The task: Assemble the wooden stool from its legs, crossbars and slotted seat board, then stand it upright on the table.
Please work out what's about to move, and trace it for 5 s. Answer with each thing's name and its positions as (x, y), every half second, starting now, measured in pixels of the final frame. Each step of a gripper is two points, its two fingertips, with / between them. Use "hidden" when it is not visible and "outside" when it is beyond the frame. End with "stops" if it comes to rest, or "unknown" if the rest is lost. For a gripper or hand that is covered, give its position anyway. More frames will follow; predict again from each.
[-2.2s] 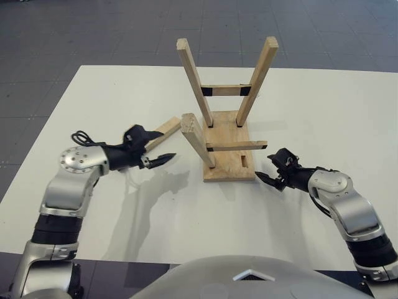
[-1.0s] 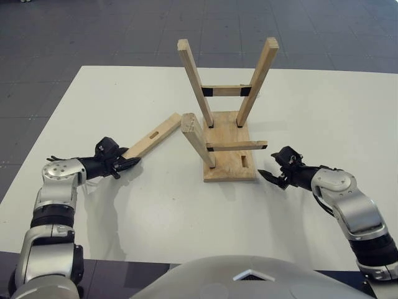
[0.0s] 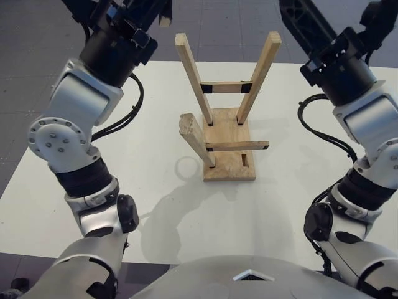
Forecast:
wooden stool leg: (165, 10) (190, 19) (215, 28) (221, 29) (244, 46) (298, 93) (287, 126) (275, 143) (268, 142) (266, 139) (272, 150)
left gripper: (160, 0)/(175, 0) (178, 25)/(193, 27) (195, 51)/(211, 54) (192, 52)/(210, 55) (180, 69)/(201, 73) (173, 128)/(188, 140) (184, 126)/(196, 134) (193, 123)/(207, 130) (196, 122)/(210, 130) (197, 119)/(211, 128) (200, 113)/(213, 124)
right gripper: (274, 0)/(305, 0) (253, 0)/(266, 1) (232, 0)/(227, 2) (230, 0)/(225, 0) (246, 31)/(245, 28) (274, 108)/(282, 99) (262, 145)/(270, 132) (249, 160)/(257, 146) (239, 161)/(246, 146) (238, 156)/(244, 142) (241, 165)/(247, 149)

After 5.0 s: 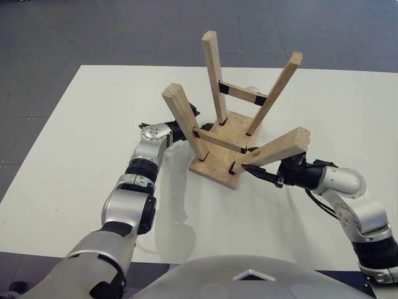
wooden stool leg: (272, 150) (278, 151) (279, 151) (276, 149) (272, 146) (268, 143) (266, 141) (265, 140) stops
wooden stool frame with slotted seat: (229, 116) (242, 121) (241, 121) (242, 118) (243, 115) (242, 112) (241, 111) (242, 110) (244, 107) stops
left gripper: (200, 113)/(213, 124) (203, 96)/(216, 112) (205, 78)/(218, 95) (220, 67)/(234, 96) (236, 55)/(250, 96) (240, 87)/(250, 120) (242, 104)/(247, 134) (206, 71)/(219, 91) (161, 27)/(184, 34) (140, 28)/(168, 30) (155, 98)/(180, 104)
right gripper: (241, 165)/(247, 149) (249, 168)/(259, 151) (251, 168)/(257, 151) (248, 165)/(257, 149) (246, 161)/(256, 147) (244, 158)/(255, 145) (243, 157)/(253, 143) (242, 155)/(253, 141) (242, 153)/(253, 140) (250, 131)/(266, 116) (273, 79)/(299, 60)

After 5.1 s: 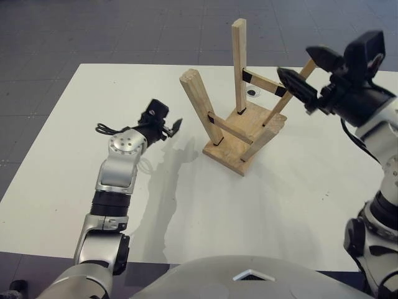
wooden stool leg: (264, 137) (264, 137) (264, 136) (264, 132) (266, 133) (267, 133) (267, 132) (264, 129) (262, 126) (245, 134) (210, 138)
wooden stool frame with slotted seat: (245, 106) (245, 106) (245, 105) (245, 102) (246, 101) (247, 101) (247, 100) (245, 100) (238, 98) (232, 101) (231, 107)
left gripper: (159, 112)/(182, 119) (170, 125)/(192, 134) (179, 135)/(200, 146) (179, 137)/(199, 147) (181, 139)/(201, 150) (183, 141)/(202, 152) (185, 138)/(204, 150) (188, 129)/(207, 141) (189, 128)/(207, 140) (155, 119)/(177, 128) (142, 116)/(166, 124)
right gripper: (277, 69)/(306, 49) (256, 30)/(290, 22) (235, 18)/(269, 14) (222, 86)/(242, 63) (247, 56)/(268, 41) (271, 27)/(294, 19) (286, 31)/(308, 28) (287, 87)/(307, 84) (270, 102)/(288, 92) (242, 132)/(255, 114) (232, 147)/(242, 124)

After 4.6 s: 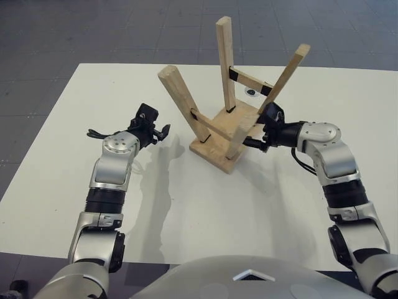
wooden stool leg: (241, 136) (202, 139) (200, 136) (197, 133) (195, 131) (195, 131) (195, 131) (195, 131) (186, 151) (180, 165) (180, 165)
wooden stool frame with slotted seat: (231, 102) (231, 108) (237, 111) (242, 114) (244, 116) (244, 116) (244, 116) (245, 117) (235, 147) (228, 169) (227, 169)
left gripper: (147, 117)/(170, 125) (141, 116)/(165, 123) (159, 121)/(180, 130) (176, 125)/(195, 136) (174, 118)/(188, 134) (162, 105)/(169, 129) (186, 113)/(192, 136) (187, 111)/(191, 126) (193, 84)/(196, 101) (174, 74)/(178, 86) (151, 123)/(155, 129)
right gripper: (236, 140)/(248, 120) (231, 149)/(241, 125) (245, 144)/(256, 124) (260, 139)/(271, 123) (285, 142)/(295, 126) (312, 144)/(319, 121) (291, 138)/(294, 115) (292, 136)/(297, 121) (282, 113)/(286, 100) (281, 112)/(285, 103) (291, 167)/(295, 157)

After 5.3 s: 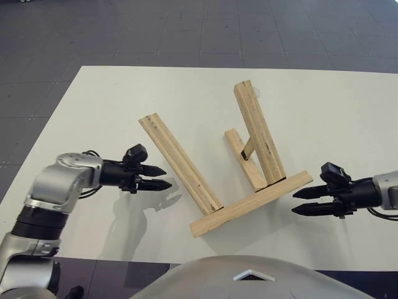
wooden stool leg: (180, 164) (196, 120) (202, 102) (201, 101) (200, 100) (198, 94) (207, 113) (212, 122) (208, 112) (204, 102) (201, 97)
wooden stool frame with slotted seat: (227, 169) (236, 141) (239, 130) (237, 129) (236, 129) (235, 124) (247, 96) (252, 77) (246, 75) (240, 72) (237, 70)
left gripper: (167, 173)/(172, 185) (184, 146)/(190, 154) (167, 132)/(177, 146) (173, 143)/(180, 161) (185, 146)/(190, 162) (185, 142)/(189, 154) (182, 104)/(187, 107) outside outside outside outside
right gripper: (292, 210)/(292, 196) (273, 199)/(274, 186) (287, 187)/(290, 175) (285, 174)/(291, 159) (274, 172)/(281, 154) (271, 166)/(278, 151) (300, 87)/(305, 89) (313, 29)/(321, 39) (301, 17)/(315, 23) (289, 5)/(310, 6) (271, 2)/(294, 1)

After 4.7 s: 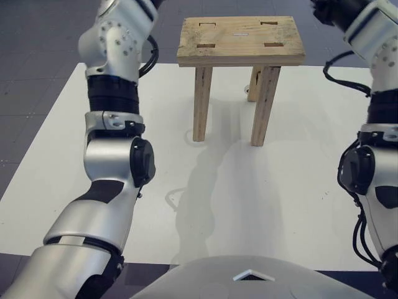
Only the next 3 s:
left gripper: outside outside outside (148, 38)/(161, 39) (155, 98)/(164, 99) (159, 101)/(170, 103) (155, 100)/(171, 103)
right gripper: (284, 0)/(308, 0) (262, 4)/(285, 1) outside outside (297, 117)/(323, 117) (290, 123)/(316, 121) (287, 123)/(313, 120)

